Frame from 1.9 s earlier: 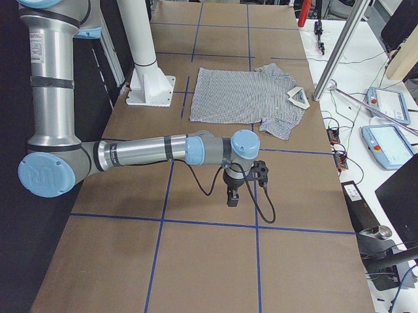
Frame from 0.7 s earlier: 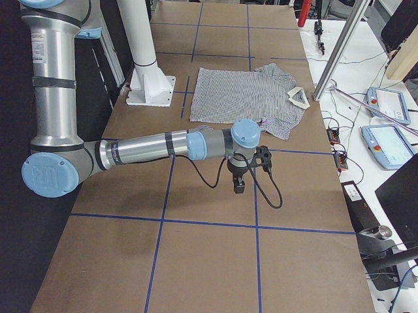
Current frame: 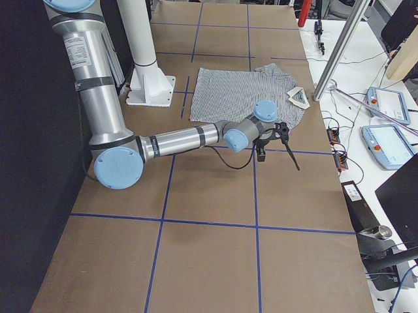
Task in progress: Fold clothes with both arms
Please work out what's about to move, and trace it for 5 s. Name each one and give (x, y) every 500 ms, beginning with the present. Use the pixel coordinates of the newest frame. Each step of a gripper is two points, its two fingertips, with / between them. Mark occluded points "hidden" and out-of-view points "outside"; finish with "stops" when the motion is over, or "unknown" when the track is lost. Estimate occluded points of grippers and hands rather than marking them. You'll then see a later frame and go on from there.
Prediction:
robot's left gripper: outside/(236, 0) outside outside outside outside outside outside outside outside (250, 1)/(248, 4) (261, 15)/(259, 18)
robot's right gripper: (258, 142)/(260, 159) (280, 127)/(280, 142) (289, 132)/(288, 143) (285, 134)/(284, 143) (285, 137)/(285, 139) (281, 126)/(281, 126) (271, 111)/(271, 111) (279, 110)/(279, 110) (283, 107)/(282, 111) (281, 103)/(281, 115) (268, 104)/(268, 117)

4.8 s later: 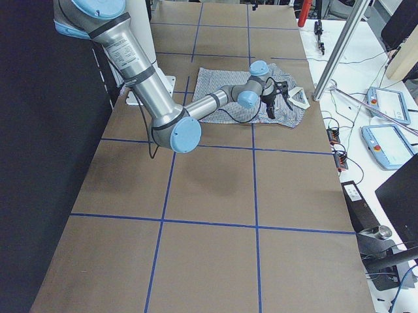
robot's left gripper: (257, 10)/(254, 13) (269, 32)/(267, 37) (276, 50)/(275, 56) (277, 57)/(276, 63) (277, 60)/(276, 65) (275, 63)/(274, 66) (274, 66)/(274, 66) (276, 65)/(276, 65) (276, 74)/(276, 74) (281, 75)/(281, 75) (281, 75)/(281, 76)
robot's right gripper: (273, 105)/(273, 118) (259, 104)/(259, 119) (252, 105)/(252, 120) stops

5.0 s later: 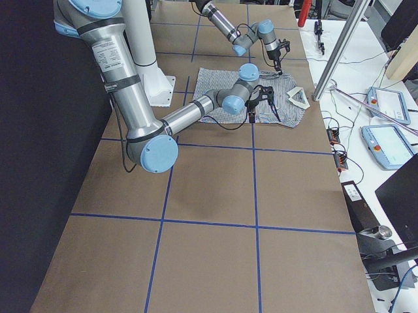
robot's left gripper: (281, 75)/(281, 76) (279, 70)/(279, 74) (263, 66)/(262, 69) (255, 63)/(254, 66) (254, 63)/(254, 66) (254, 63)/(254, 66) (254, 63)/(254, 66) (252, 61)/(252, 64) (231, 59)/(231, 61) (210, 62)/(212, 65) (205, 66)/(206, 70)
robot's right gripper: (252, 108)/(253, 122) (251, 100)/(250, 115) (228, 89)/(223, 102) (206, 102)/(199, 112) (195, 113)/(187, 121) (193, 116)/(188, 121) (192, 120)/(190, 122) (191, 120)/(191, 120) (191, 115)/(191, 115) stops

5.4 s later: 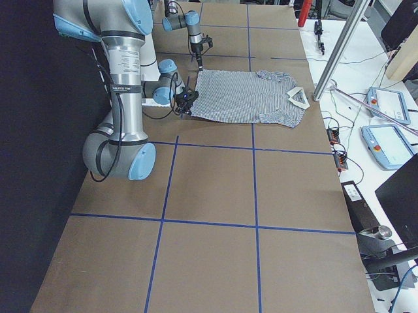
striped polo shirt: (248, 97) (242, 97) (236, 96) (235, 96) (239, 96) (244, 96) (249, 97) stops
robot's left gripper: (201, 68)/(202, 72) (200, 71)/(200, 71) (194, 65)/(194, 65) (176, 58)/(176, 58) (204, 57)/(204, 57) (238, 60)/(238, 60) (253, 62)/(253, 62) (258, 66)/(258, 66) (259, 67)/(259, 67) (258, 65)/(259, 65) (255, 62)/(256, 63)
robot's right gripper: (190, 115)/(190, 115) (190, 115)/(190, 115) (186, 113)/(186, 113) (174, 106)/(174, 106) (205, 103)/(205, 103) (246, 109)/(246, 109) (270, 113)/(270, 113) (275, 116)/(275, 116) (273, 116)/(272, 118) (265, 112)/(262, 117) (241, 111)/(237, 119)

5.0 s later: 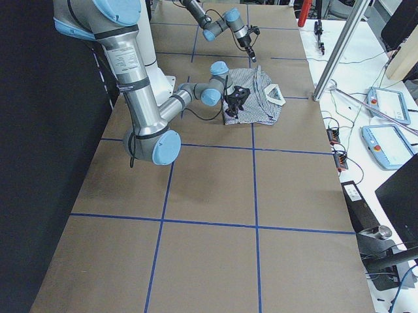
striped polo shirt: (251, 97) (251, 97) (251, 97) (251, 97) (244, 100) (235, 104) (227, 107) (219, 109) (216, 110) stops
robot's left gripper: (255, 62)/(256, 63) (255, 62)/(255, 63) (255, 61)/(256, 62) (255, 61)/(256, 62) (255, 61)/(256, 62) (255, 61)/(256, 62) (252, 59)/(253, 60) (239, 62)/(240, 63) (215, 74)/(216, 75) (211, 77)/(212, 79) (211, 77)/(213, 80)
robot's right gripper: (243, 111)/(238, 118) (234, 116)/(229, 124) (230, 119)/(225, 125) (228, 120)/(224, 125) (226, 121)/(226, 121) (205, 118)/(204, 118) (168, 113)/(167, 113) (180, 110)/(173, 118) (206, 114)/(195, 126) (211, 112)/(201, 124) (212, 112)/(202, 124)

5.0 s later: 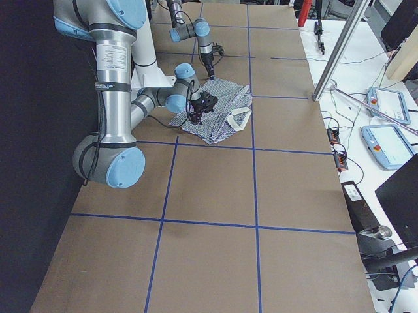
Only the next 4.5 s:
striped polo shirt: (216, 110) (216, 110) (216, 109) (217, 106) (226, 100) (239, 93) (246, 89) stops
robot's left gripper: (211, 78)/(213, 80) (211, 78)/(213, 80) (215, 77)/(215, 77) (221, 72)/(221, 72) (240, 66)/(240, 66) (270, 68)/(270, 68) (283, 66)/(284, 67) (281, 60)/(282, 61) (277, 56)/(278, 57) (275, 55)/(276, 56)
robot's right gripper: (212, 112)/(202, 124) (212, 113)/(202, 125) (212, 113)/(202, 125) (213, 112)/(203, 124) (215, 111)/(204, 123) (217, 110)/(206, 122) (220, 108)/(209, 120) (225, 93)/(216, 106) (223, 81)/(218, 94) (214, 84)/(216, 94)

